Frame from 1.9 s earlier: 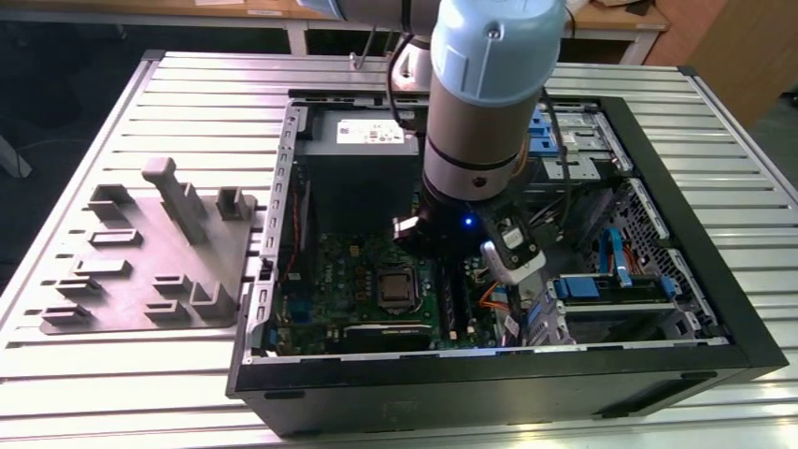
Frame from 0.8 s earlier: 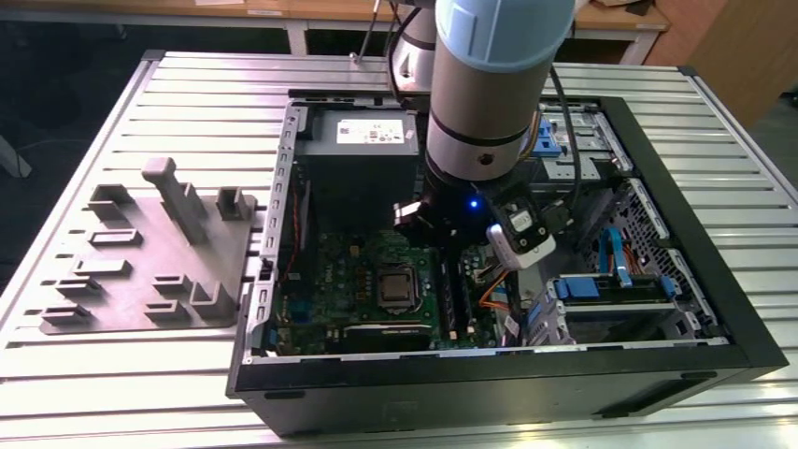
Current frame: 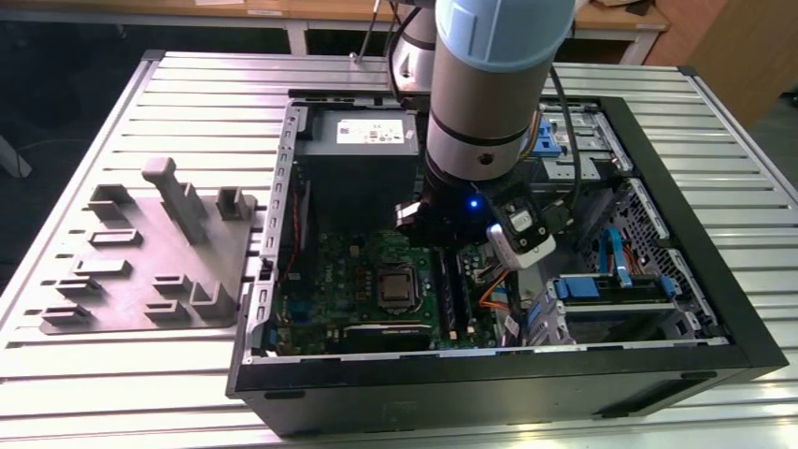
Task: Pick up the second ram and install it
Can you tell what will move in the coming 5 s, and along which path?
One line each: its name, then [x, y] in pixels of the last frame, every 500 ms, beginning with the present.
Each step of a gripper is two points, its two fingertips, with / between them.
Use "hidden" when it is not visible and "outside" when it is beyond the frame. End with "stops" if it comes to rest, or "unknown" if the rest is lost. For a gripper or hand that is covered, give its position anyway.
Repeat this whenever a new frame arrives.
gripper: [454, 261]/[448, 262] [451, 261]/[451, 261] [451, 261]/[451, 261] [451, 261]/[451, 261] [451, 259]/[451, 259] [450, 253]/[450, 253] [449, 247]/[449, 247] [448, 242]/[448, 242] stops

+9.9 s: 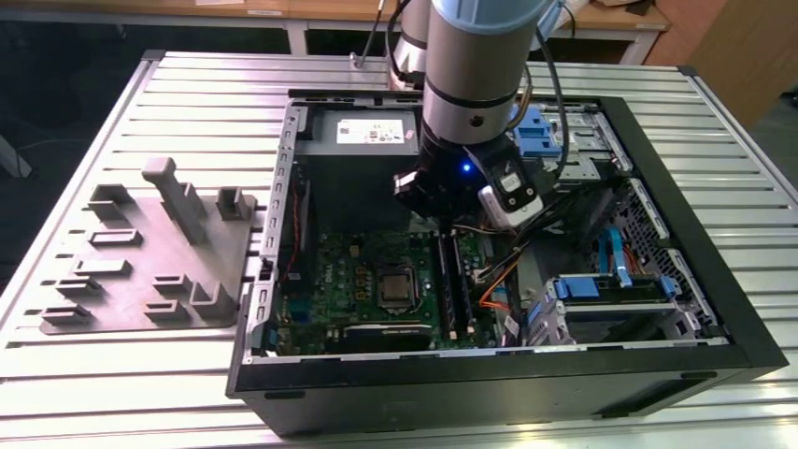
gripper: [447, 233]/[447, 233] [448, 242]/[448, 242] [450, 257]/[450, 257] [453, 273]/[452, 273] [455, 287]/[454, 287] [455, 290]/[455, 290] [454, 291]/[454, 291] [453, 294]/[453, 294] [453, 297]/[453, 297] [453, 304]/[453, 304] [455, 307]/[455, 308]

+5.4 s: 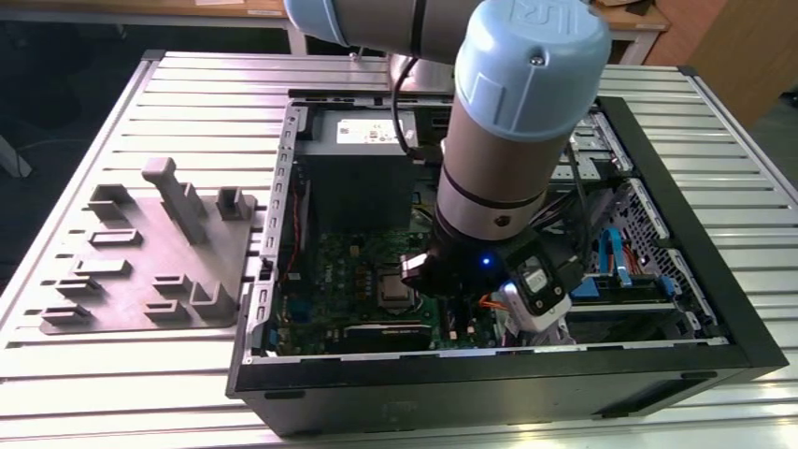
gripper: [456, 309]/[455, 309] [455, 310]/[455, 310] [455, 311]/[455, 311] [455, 312]/[455, 312] [455, 312]/[455, 312] [456, 309]/[455, 309] [458, 302]/[458, 302] [458, 301]/[458, 301] [458, 295]/[457, 295] [456, 283]/[455, 283] [453, 271]/[453, 271]

